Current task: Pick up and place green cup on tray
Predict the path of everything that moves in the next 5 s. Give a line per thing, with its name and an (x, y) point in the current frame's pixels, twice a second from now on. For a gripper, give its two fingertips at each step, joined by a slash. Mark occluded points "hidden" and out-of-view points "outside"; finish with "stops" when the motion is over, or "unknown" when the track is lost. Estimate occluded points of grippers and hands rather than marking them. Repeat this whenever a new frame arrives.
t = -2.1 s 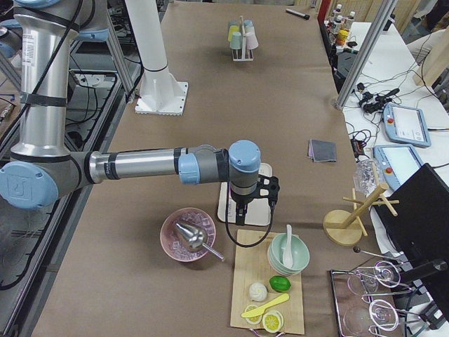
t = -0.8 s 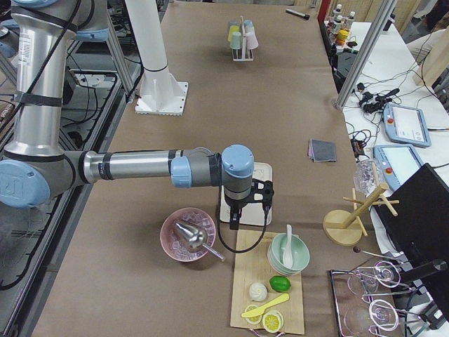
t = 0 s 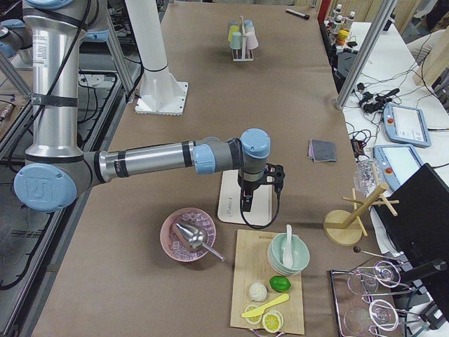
robot's left gripper: outside outside outside (243, 2)/(238, 8) (241, 14)/(230, 23) (236, 24)/(224, 32) (231, 30)/(222, 34) (230, 39)/(224, 37) (230, 49)/(225, 44) (233, 47)/(230, 41) (237, 46)/(233, 39)
robot's right gripper: (248, 188)/(246, 210) (251, 186)/(250, 206) (252, 191)/(251, 210) (249, 198)/(248, 217) (246, 205)/(245, 222) (239, 211)/(238, 227) (235, 213)/(233, 226) (232, 214)/(231, 226) (230, 218)/(229, 225) (229, 220)/(228, 226) (228, 222)/(227, 226)

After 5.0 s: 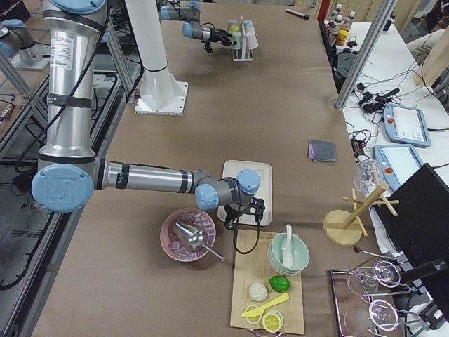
green cup: (236, 41) (236, 41) (237, 40) (237, 38) (237, 36) (238, 32) (239, 27) (241, 21) (245, 15) (251, 17) (263, 30)
cream rectangular tray: (246, 192) (246, 192) (247, 191) (248, 188) (249, 185) (252, 180) (256, 172) (260, 155) (263, 132) (262, 113) (255, 100)
robot's left gripper: (236, 46)/(233, 39) (239, 45)/(235, 39) (239, 50)/(235, 43) (240, 49)/(236, 43) (241, 46)/(239, 41) (242, 41)/(240, 36) (243, 36)/(240, 31) (245, 26)/(242, 22) (249, 18)/(246, 18) (255, 18)/(251, 23) (273, 28)/(268, 36)
robot's right gripper: (228, 222)/(227, 226) (227, 223)/(227, 227) (227, 224)/(226, 226) (227, 224)/(227, 226) (228, 216)/(228, 218) (231, 205)/(231, 206) (236, 199)/(236, 200) (244, 185)/(244, 186) (252, 157)/(252, 158) (247, 129)/(247, 130) (239, 112)/(239, 113)

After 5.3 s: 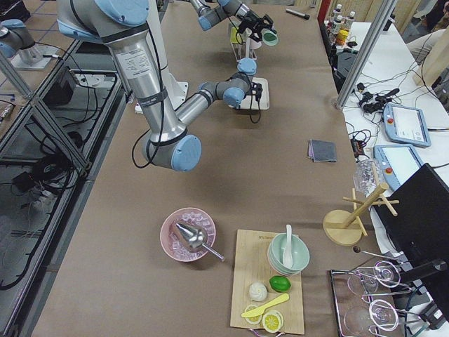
green cup: (269, 37) (262, 44) (256, 51) (250, 60) (249, 68) (252, 73) (254, 77) (256, 81) (257, 84) stops
robot's left gripper: (275, 37)/(268, 46) (268, 51)/(259, 59) (263, 55)/(253, 62) (255, 64)/(244, 69) (256, 73)/(246, 75) (258, 78)/(248, 81) (260, 84)/(251, 86) (261, 87)/(253, 90) stops
robot's right gripper: (235, 109)/(235, 110) (236, 107)/(236, 108) (242, 104)/(241, 114) (254, 117)/(252, 132) (260, 123)/(260, 139) (258, 139)/(259, 158) (253, 170)/(255, 190) (243, 199)/(242, 221) (237, 205)/(233, 228) stops

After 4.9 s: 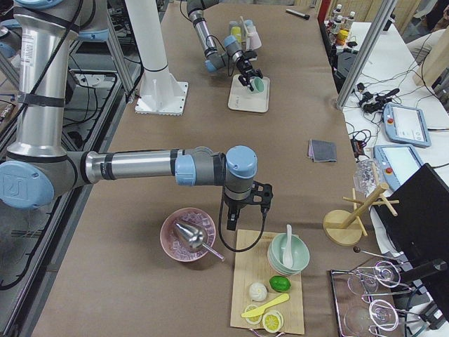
robot's left gripper: (262, 90)/(253, 93) (261, 90)/(252, 93) (261, 88)/(251, 93) (261, 88)/(251, 92) (261, 88)/(251, 93) (261, 89)/(251, 93) (262, 87)/(249, 92) (262, 80)/(249, 85) (279, 58)/(266, 65) (305, 26)/(298, 38) outside/(291, 9)

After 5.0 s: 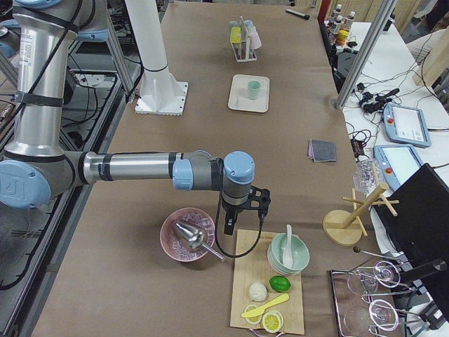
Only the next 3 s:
robot's left gripper: (292, 0)/(292, 9) outside outside outside/(249, 1) stops
robot's right gripper: (234, 208)/(230, 231) (235, 207)/(231, 230) (236, 207)/(233, 230) (237, 217)/(235, 241) stops

